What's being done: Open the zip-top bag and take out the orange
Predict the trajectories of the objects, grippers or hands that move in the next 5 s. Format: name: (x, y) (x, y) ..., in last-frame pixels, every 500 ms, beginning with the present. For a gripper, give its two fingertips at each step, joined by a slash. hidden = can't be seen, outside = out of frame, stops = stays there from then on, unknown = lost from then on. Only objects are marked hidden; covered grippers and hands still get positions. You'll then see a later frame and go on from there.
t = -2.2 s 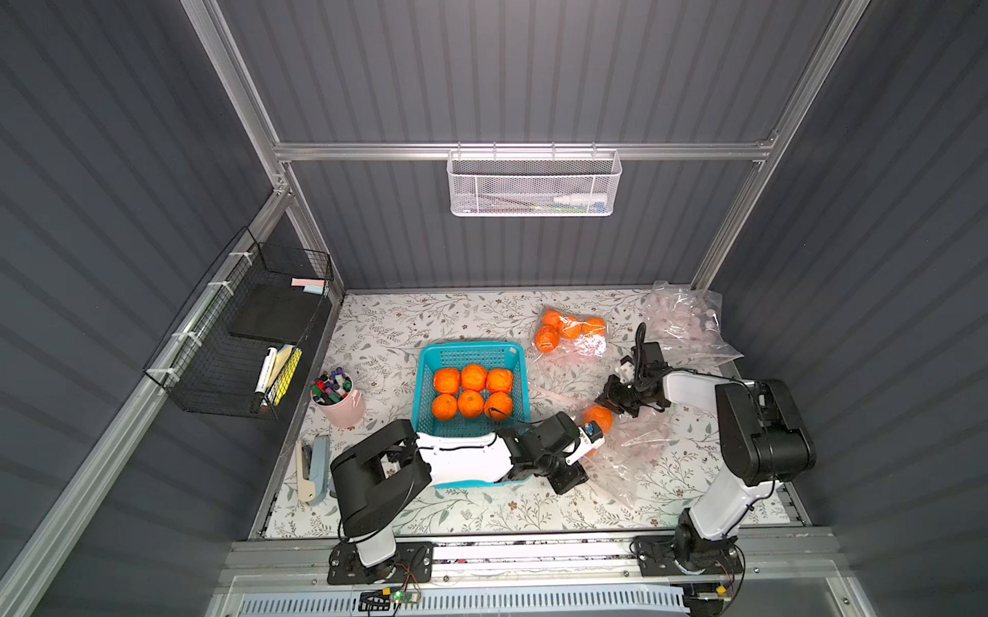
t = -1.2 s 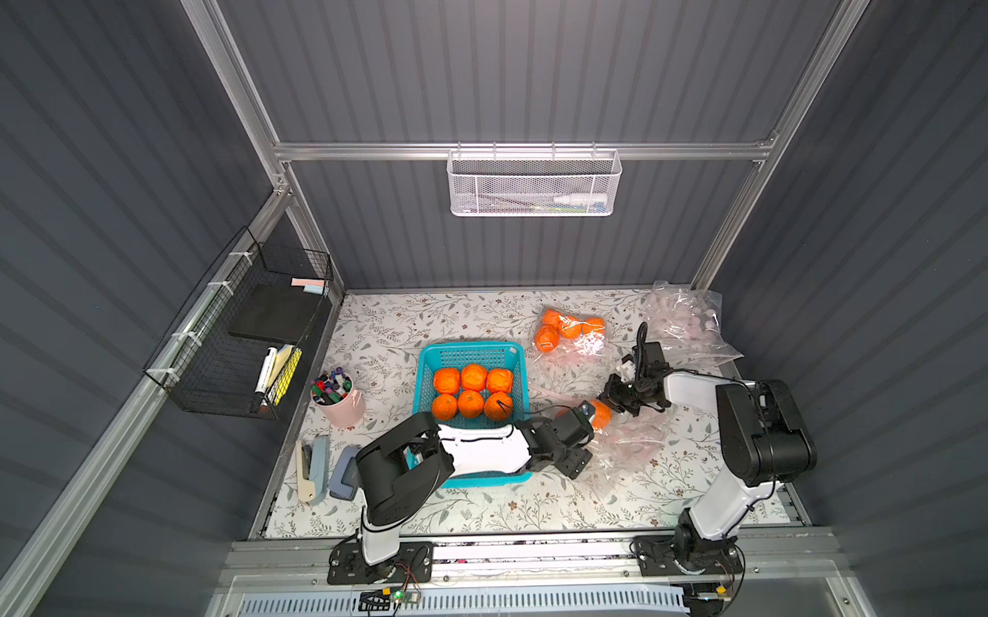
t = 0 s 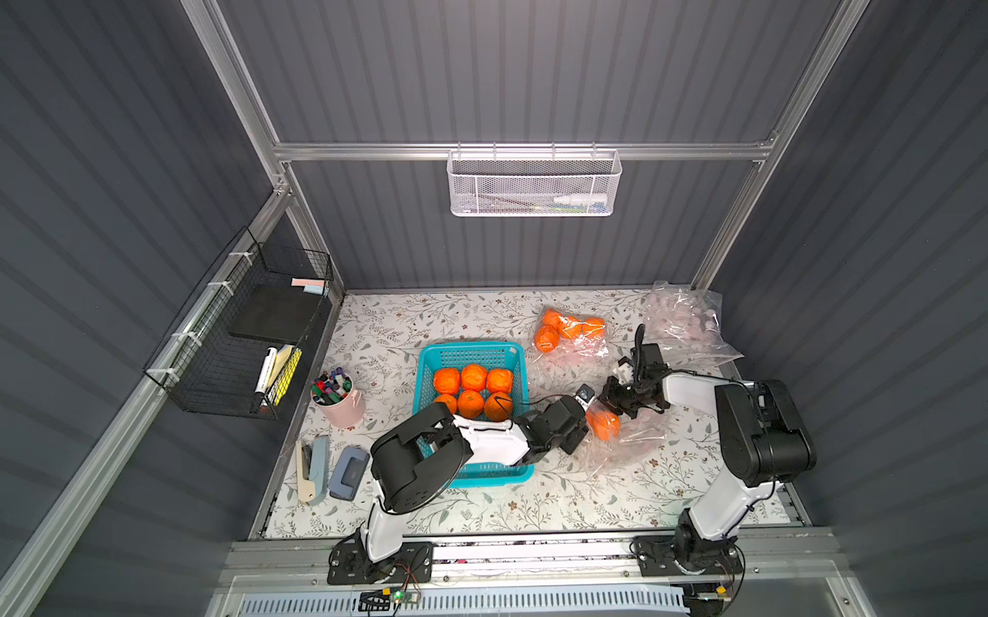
orange: (591, 421) (581, 449) (577, 453) (577, 461) (573, 452) hidden hidden hidden hidden (435, 424) (435, 425)
orange: (605, 424) (603, 427) (602, 427) (599, 429) (599, 429) (599, 429) (599, 429) (599, 429) (594, 432) (587, 438) (585, 438)
clear zip-top bag: (621, 433) (621, 449) (624, 447) (622, 450) (621, 458) stops
robot's left gripper: (570, 417)/(585, 428) (567, 445)/(582, 460) (570, 453)/(582, 466) (570, 458)/(581, 472) (565, 446)/(575, 464) (458, 418)/(479, 425) (431, 429)/(452, 432) (423, 432)/(451, 435) (424, 413)/(456, 416) (543, 443)/(560, 457) (563, 473)/(573, 486)
robot's right gripper: (593, 404)/(594, 404) (593, 404)/(594, 405) (593, 404)/(594, 405) (593, 404)/(594, 405) (593, 404)/(594, 405) (593, 404)/(594, 405) (594, 405)/(595, 405) (597, 400)/(598, 401) (607, 393)/(613, 396) (603, 426)/(605, 427) (593, 427)/(593, 427)

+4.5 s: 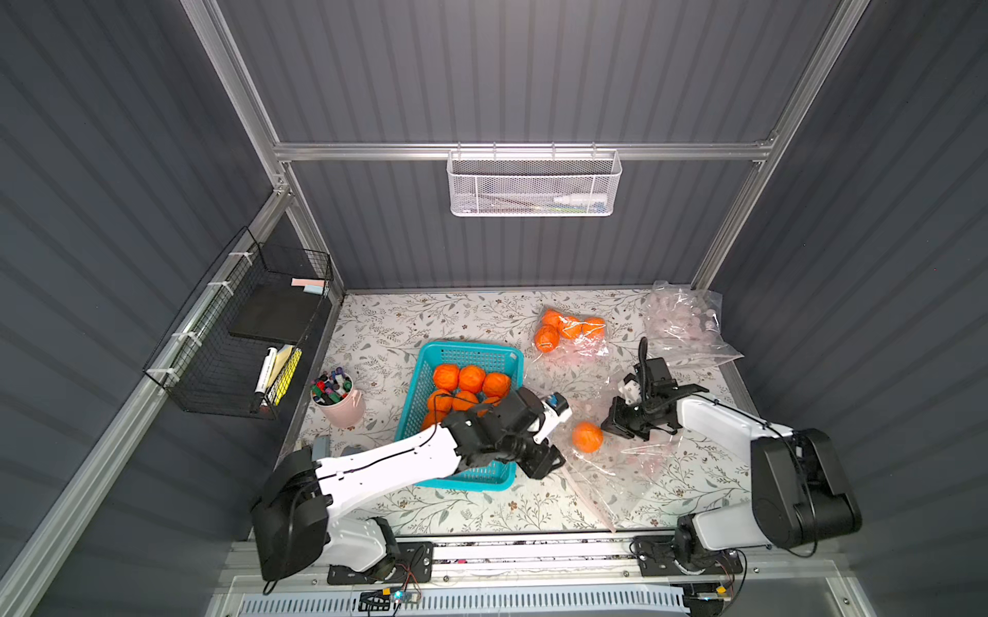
orange: (587, 438) (585, 438) (585, 437) (584, 437) (579, 434) (571, 424) hidden hidden (565, 447) (557, 447) hidden
clear zip-top bag: (617, 461) (622, 461) (623, 461) (625, 461) (624, 456) (622, 448) (619, 441) (619, 444) (618, 457) (612, 460) (605, 458)
robot's left gripper: (547, 448)/(563, 463) (564, 476)/(572, 487) (575, 479)/(577, 483) (575, 465)/(583, 473) (556, 447)/(575, 465) (562, 432)/(587, 455) (557, 418)/(581, 439) (566, 420)/(575, 427) (571, 440)/(579, 449) (532, 418)/(542, 426) (464, 420)/(475, 423)
robot's right gripper: (602, 427)/(603, 428) (593, 427)/(593, 427) (593, 426)/(593, 426) (593, 425)/(593, 425) (593, 425)/(593, 425) (586, 414)/(586, 414) (572, 425)/(572, 425) (575, 430)/(575, 430) (591, 429)/(591, 429) stops

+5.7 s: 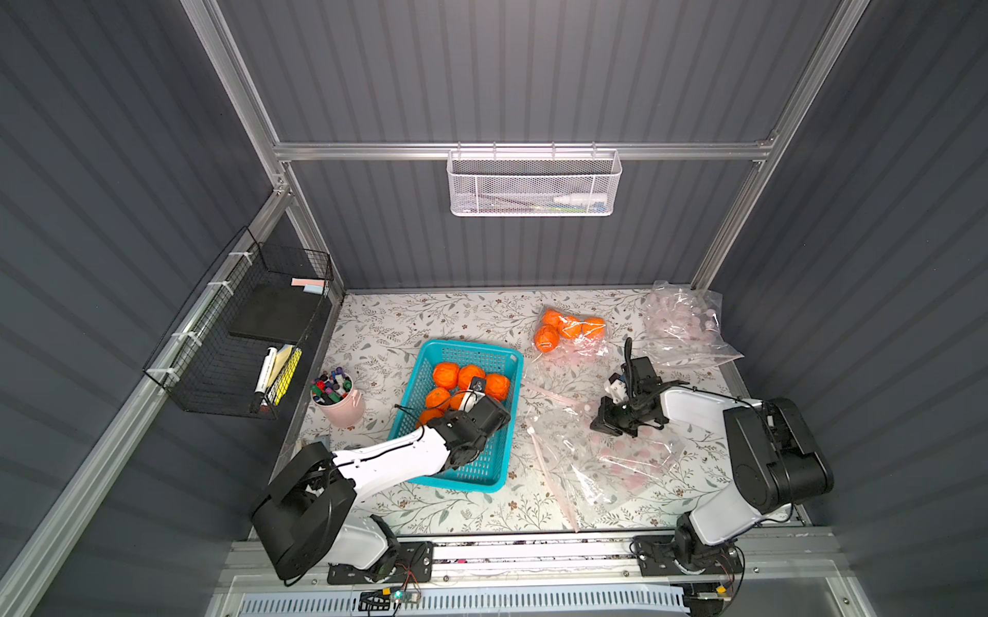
clear zip-top bag: (605, 458) (605, 457) (605, 457) (611, 412) (665, 359) (685, 342) (694, 335) stops
robot's left gripper: (455, 418)/(471, 421) (450, 404)/(484, 411) (455, 395)/(490, 402) (458, 396)/(492, 404) (458, 398)/(492, 406) (459, 400)/(493, 408) (494, 399)/(514, 407) (572, 392)/(578, 395) (572, 400)/(578, 403) stops
robot's right gripper: (592, 427)/(592, 427) (601, 398)/(620, 404) (639, 415)/(674, 423) (655, 395)/(655, 395) (712, 302)/(739, 309) (610, 400)/(624, 409) (597, 403)/(609, 414) (601, 400)/(613, 412) (606, 392)/(617, 404) (596, 385)/(603, 397) (593, 388)/(599, 400)

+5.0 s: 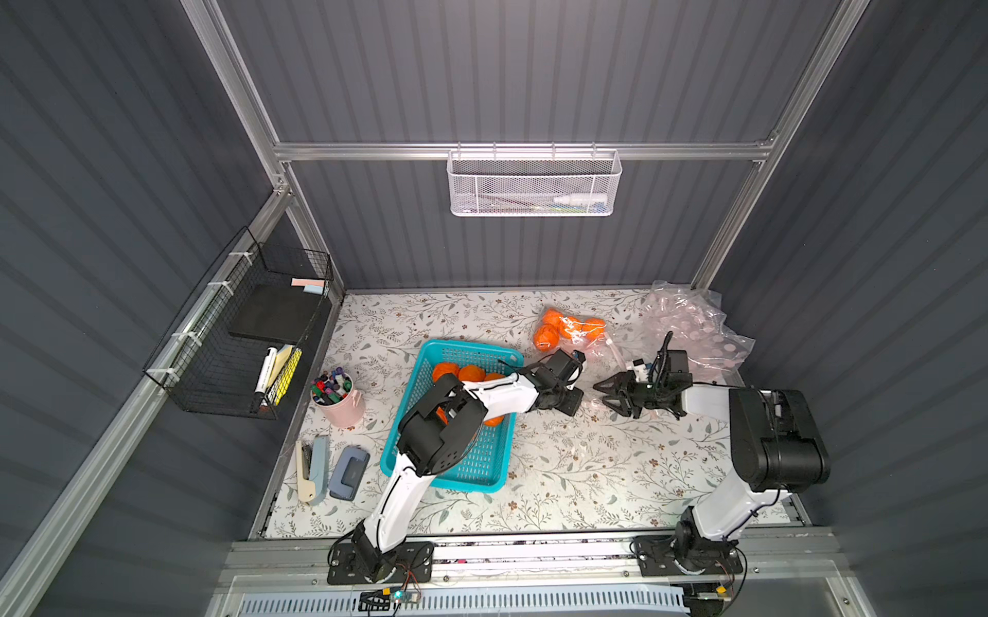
zip-top bag with four oranges: (574, 349) (574, 349) (575, 348) (577, 346) (581, 344) (584, 346) (584, 346) (584, 346) (588, 347) (593, 354) (592, 357)
robot's left gripper: (573, 400)/(578, 402) (573, 400)/(578, 402) (573, 400)/(578, 402) (568, 396)/(584, 403) (577, 372)/(591, 399) (593, 372)/(601, 395) (592, 381)/(597, 395) (590, 381)/(592, 384) (604, 370)/(606, 373) (584, 375)/(585, 378) (565, 376)/(566, 379)
robot's right gripper: (593, 388)/(599, 400) (595, 395)/(600, 406) (594, 404)/(597, 409) (598, 400)/(598, 400) (602, 385)/(602, 386) (602, 384)/(602, 384) (601, 384)/(601, 384) (601, 385)/(601, 385) (622, 372)/(622, 372) (635, 368)/(635, 368) (640, 365)/(640, 365)

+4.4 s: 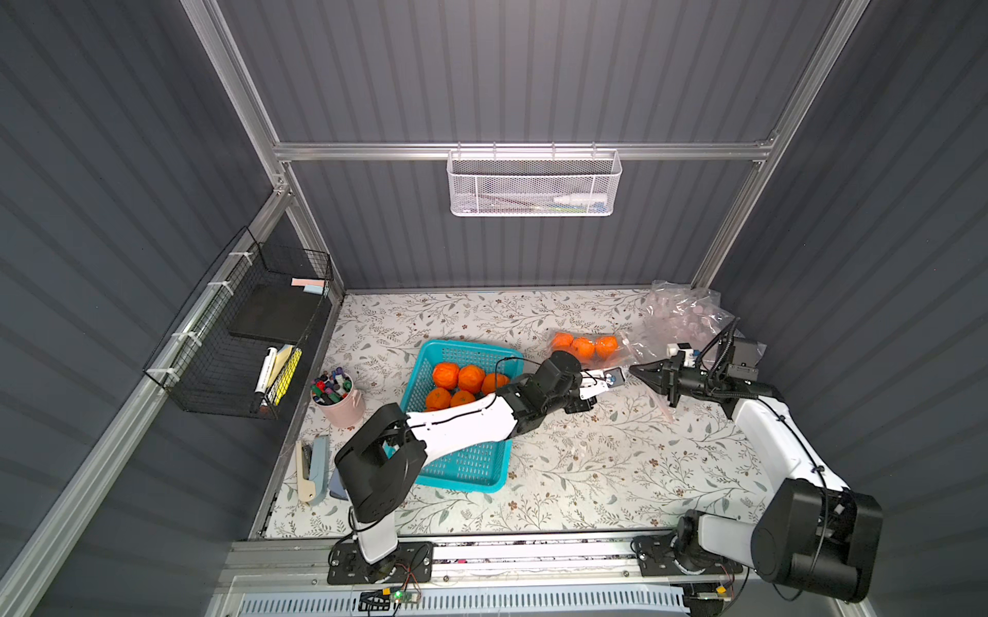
zip-top bag with four oranges: (593, 353) (593, 356) (591, 359) (591, 362) (590, 383) (590, 396) (590, 396) (589, 405) (588, 412) stops
robot's left gripper: (594, 374)/(596, 377) (568, 377)/(570, 381) (552, 374)/(554, 377) (544, 376)/(546, 380) (533, 410)/(534, 414) (545, 434)/(546, 437) stops
robot's right gripper: (632, 369)/(632, 369) (639, 365)/(639, 365) (641, 364)/(641, 364) (642, 365)/(642, 365) (651, 355)/(661, 369) (588, 342)/(607, 347) (575, 347)/(597, 345) (569, 367)/(586, 364) (586, 366)/(586, 366) (567, 378)/(587, 375) (569, 384)/(574, 383)

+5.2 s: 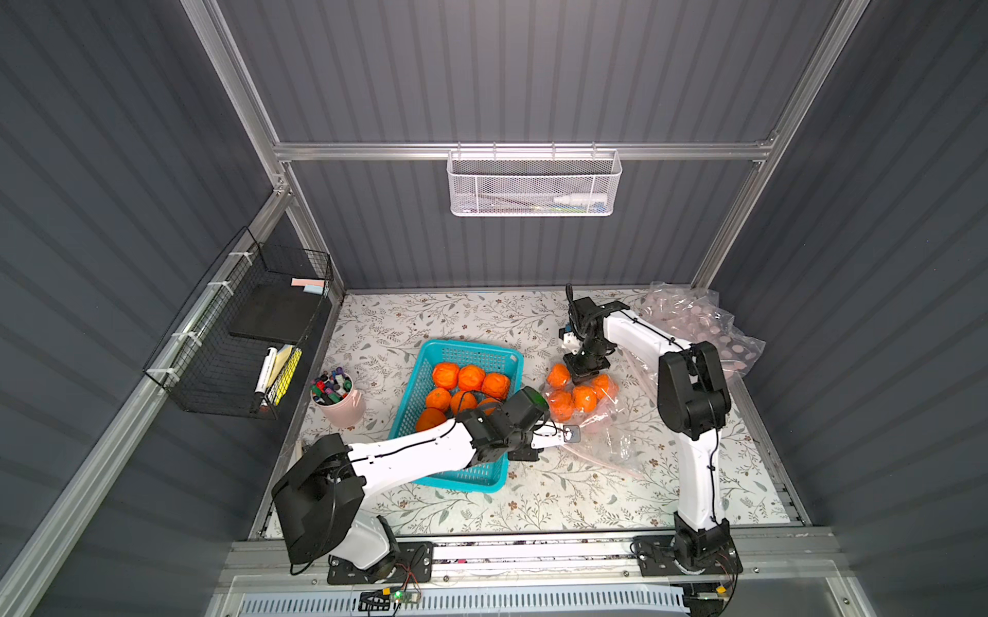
zip-top bag with four oranges: (590, 413) (613, 406) (607, 409) (602, 412) (596, 415) (596, 418) (602, 413) (601, 408) (607, 405) stops
robot's right gripper: (574, 382)/(574, 382) (604, 361)/(604, 361) (594, 369)/(603, 368) (608, 371)/(635, 370) (596, 379)/(617, 377) (602, 377)/(602, 377) (607, 367)/(607, 367) (606, 357)/(606, 357) (615, 352)/(615, 352) (630, 348)/(630, 348) (631, 347)/(631, 347)

